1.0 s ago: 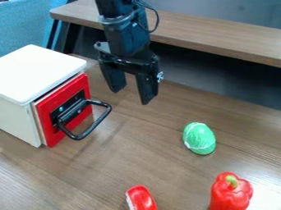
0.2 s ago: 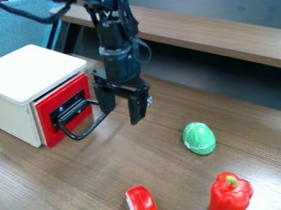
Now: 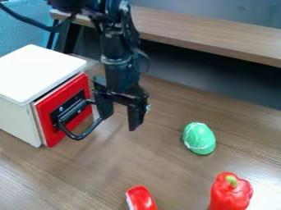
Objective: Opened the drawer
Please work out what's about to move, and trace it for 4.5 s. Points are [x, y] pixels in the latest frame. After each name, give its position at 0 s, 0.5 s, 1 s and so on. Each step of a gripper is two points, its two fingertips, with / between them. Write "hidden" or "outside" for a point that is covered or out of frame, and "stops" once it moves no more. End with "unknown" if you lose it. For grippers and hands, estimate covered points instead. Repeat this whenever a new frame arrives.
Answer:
wooden drawer with red front and black handle: [47, 102] [47, 102] [47, 102] [47, 102] [50, 103] [59, 106] [71, 111] [81, 115] [82, 116] [83, 116]
black robot gripper: [107, 117]/[133, 129] [96, 118]/[122, 130] [87, 120]/[112, 132] [88, 127]/[113, 139] [95, 136]/[119, 146] [107, 142]/[131, 153] [120, 148]/[144, 161] [132, 153]/[155, 168] [131, 152]/[155, 168] [129, 146]/[154, 162]

